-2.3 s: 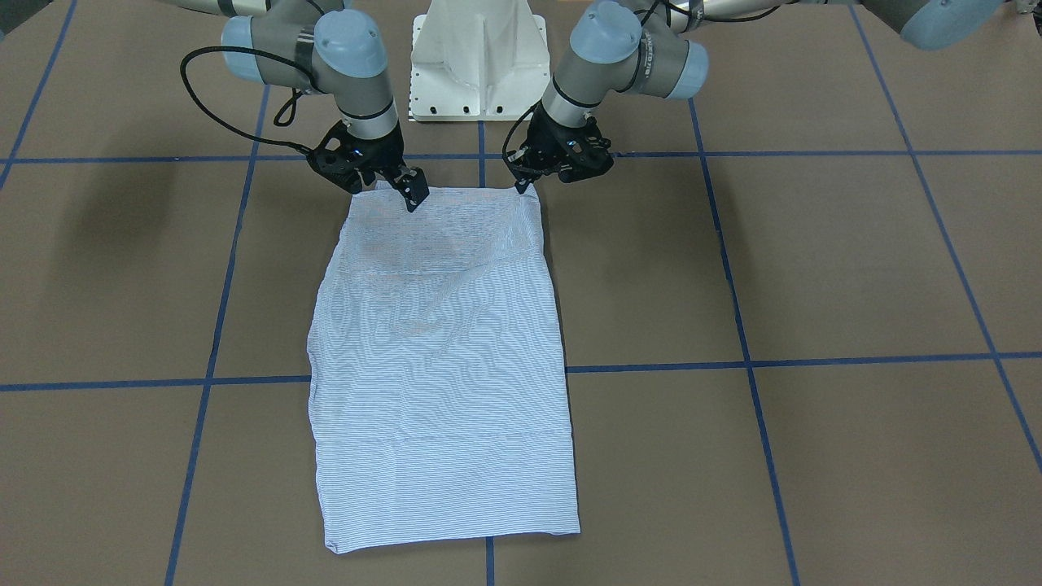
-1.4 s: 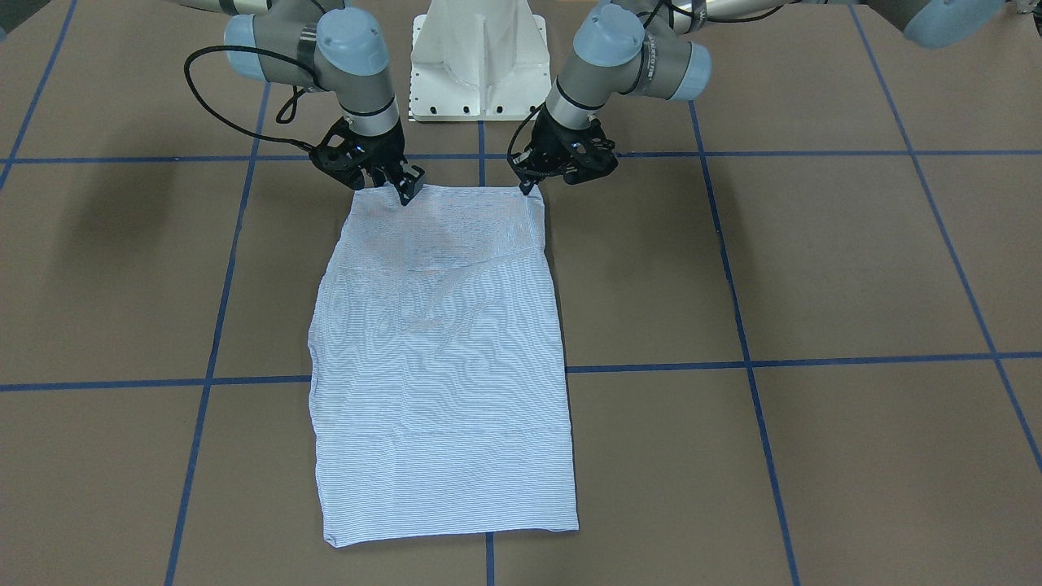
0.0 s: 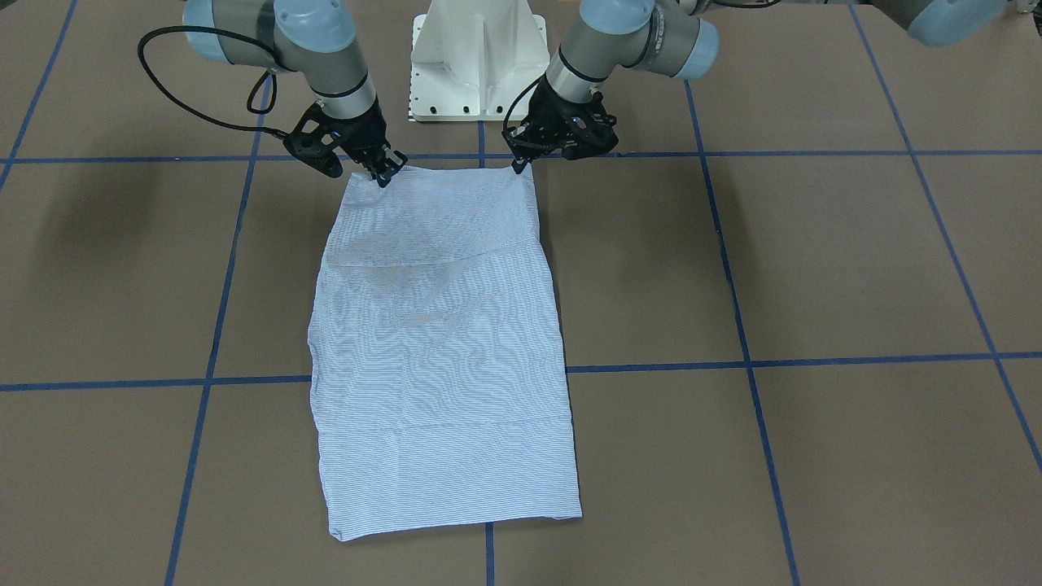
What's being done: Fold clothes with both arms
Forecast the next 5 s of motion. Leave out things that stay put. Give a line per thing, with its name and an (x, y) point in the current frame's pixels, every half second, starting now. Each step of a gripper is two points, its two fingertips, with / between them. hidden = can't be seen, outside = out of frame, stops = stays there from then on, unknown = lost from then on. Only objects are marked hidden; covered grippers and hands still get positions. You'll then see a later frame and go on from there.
light blue striped cloth: (441, 356) (456, 291) (471, 225) (482, 178) (483, 192) (491, 220) (498, 246) (503, 260) (505, 266) (503, 270) (502, 273)
robot's left gripper: (517, 171)/(516, 171) (528, 100)/(527, 101) (537, 21)/(536, 21) (542, 2)/(541, 2) (539, 48)/(538, 48) (552, 138)/(551, 138) (559, 173)/(558, 173) (573, 208)/(572, 209) (581, 226)/(580, 227) (588, 232)/(587, 233) (600, 235)/(591, 241)
robot's right gripper: (384, 183)/(383, 182) (386, 131)/(384, 131) (399, 52)/(397, 52) (399, 47)/(397, 46) (412, 91)/(410, 90) (411, 164)/(408, 163) (437, 226)/(434, 225) (439, 258)/(437, 258) (450, 271)/(448, 271) (464, 295)/(459, 293) (484, 313)/(444, 301)

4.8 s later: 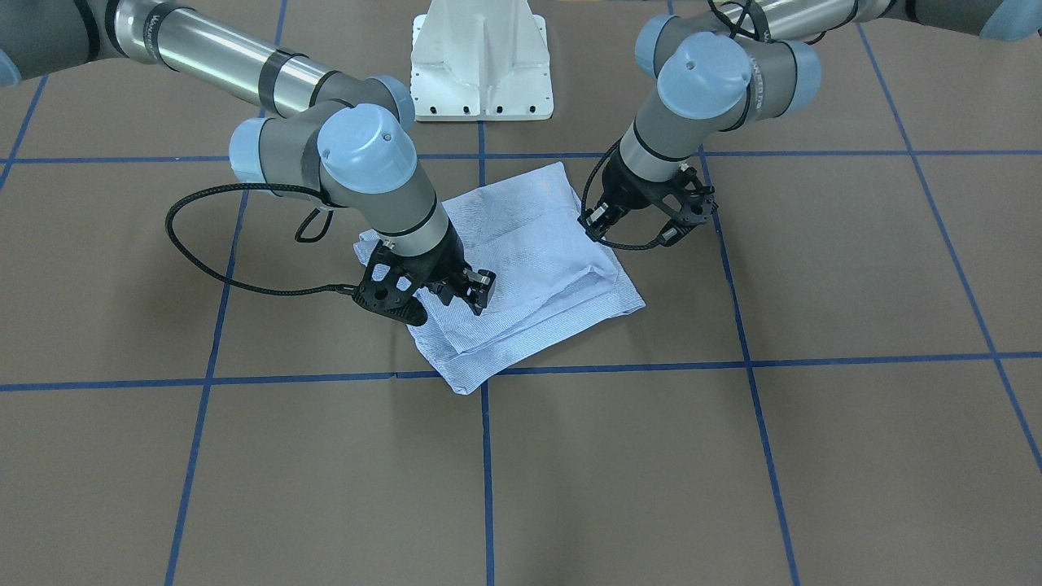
light blue striped cloth: (502, 273) (502, 273) (502, 273) (502, 273) (500, 273) (496, 275) (489, 278) stops
robot's left gripper: (593, 236)/(592, 237) (621, 229)/(591, 251) (639, 228)/(601, 258) (643, 230)/(605, 261) (643, 230)/(605, 260) (640, 229)/(602, 259) (642, 228)/(604, 258) (695, 254)/(652, 280) (865, 299)/(806, 313) outside/(1027, 303) outside
robot's right gripper: (475, 308)/(455, 302) (492, 314)/(438, 298) (480, 310)/(426, 294) (450, 270)/(399, 256) (457, 240)/(407, 228) (433, 269)/(384, 255) (419, 283)/(369, 268) (348, 325)/(290, 313) (183, 359)/(110, 358) outside outside

